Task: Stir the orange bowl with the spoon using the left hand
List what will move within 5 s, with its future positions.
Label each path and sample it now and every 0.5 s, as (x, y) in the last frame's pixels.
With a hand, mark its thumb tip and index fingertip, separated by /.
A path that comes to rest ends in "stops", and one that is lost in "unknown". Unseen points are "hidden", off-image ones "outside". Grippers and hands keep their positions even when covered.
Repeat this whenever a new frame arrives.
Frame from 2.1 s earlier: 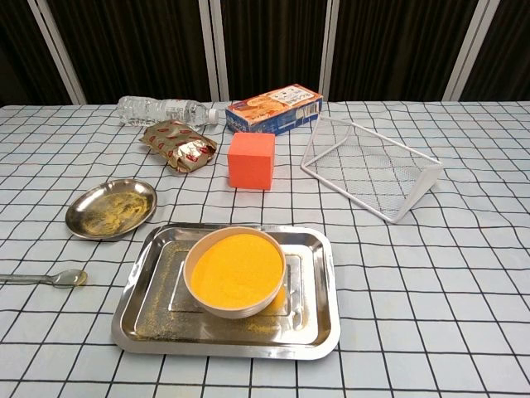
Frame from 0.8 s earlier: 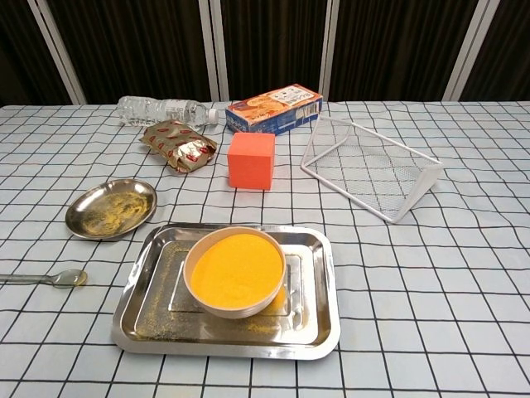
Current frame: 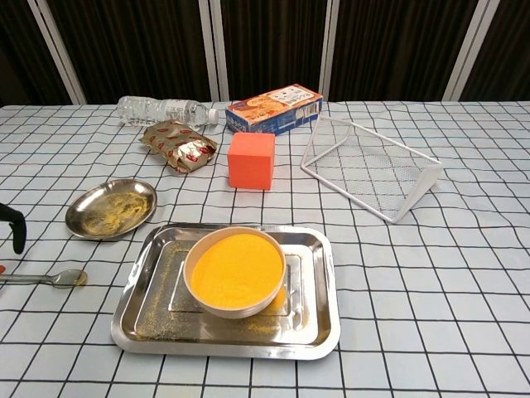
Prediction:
metal spoon: (46, 279) (46, 279) (49, 277) (61, 259) (104, 216) (178, 216) (211, 238) (210, 251) stops
five-fingered robot hand: (3, 269)/(18, 251) (33, 284)/(41, 272) (35, 280)/(41, 271) (45, 256)/(50, 254) (86, 211)/(90, 207) (159, 208)/(163, 204) (185, 234)/(197, 214) (172, 257)/(199, 208) (157, 239)/(171, 206) (170, 241)/(183, 213) (182, 242)/(193, 217)

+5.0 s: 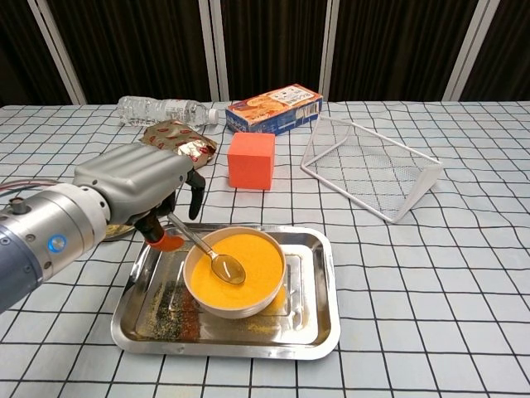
metal spoon: (210, 251) (212, 250) (221, 236) (224, 226) (211, 220) (219, 223) (219, 234) (219, 252) (221, 248) (231, 231) (232, 241)
five-fingered robot hand: (182, 242)/(193, 217) (190, 236)/(196, 223) (192, 229)/(195, 224) (193, 214)/(196, 211) (185, 198)/(188, 196) (202, 188)/(208, 185) (208, 197)/(215, 193) (209, 216)/(217, 212) (211, 213)/(218, 210) (219, 197)/(226, 194) (216, 201)/(224, 198)

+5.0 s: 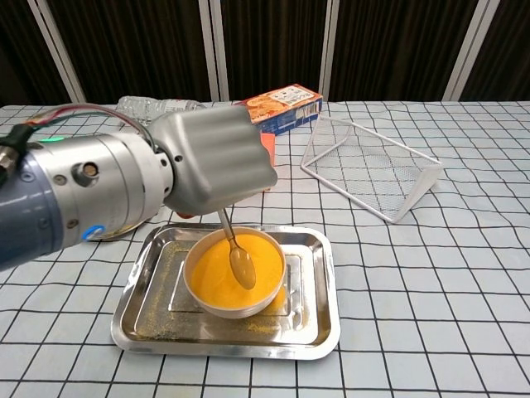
metal spoon: (232, 241) (227, 262) (229, 247) (226, 232) (209, 205) (221, 216) (223, 235) (216, 249) (211, 232) (230, 214) (236, 231)
five-fingered robot hand: (216, 201)/(224, 198) (214, 226)/(221, 223) (216, 215)/(224, 211) (209, 201)/(215, 198) (190, 172)/(196, 169) (202, 189)/(209, 186) (204, 207)/(210, 203) (196, 218)/(203, 214) (193, 201)/(200, 197) (211, 187)/(218, 184) (219, 208)/(225, 204)

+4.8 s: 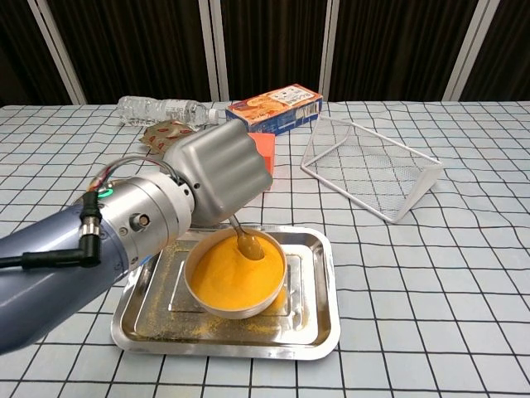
metal spoon: (237, 227) (234, 238) (230, 234) (221, 218) (218, 214) (223, 234) (222, 251) (220, 245) (221, 228) (211, 222) (200, 212)
five-fingered robot hand: (222, 205)/(229, 201) (214, 212)/(220, 209) (211, 203)/(218, 200) (203, 188)/(209, 184) (199, 183)/(206, 180) (201, 200)/(208, 197) (201, 217)/(208, 213) (200, 213)/(207, 210) (200, 196)/(207, 192) (188, 187)/(195, 184) (179, 177)/(186, 174)

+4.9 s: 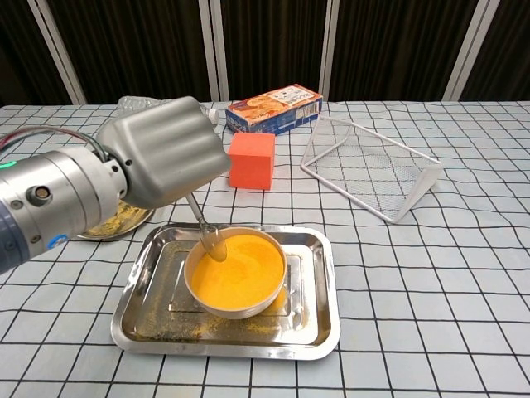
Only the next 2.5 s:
metal spoon: (200, 218) (196, 186) (111, 134) (114, 171) (105, 184) (93, 195)
five-fingered robot hand: (181, 183)/(187, 180) (173, 153)/(180, 149) (84, 110)/(88, 106) (90, 155)/(94, 150) (81, 171)/(86, 166) (62, 182)/(82, 150)

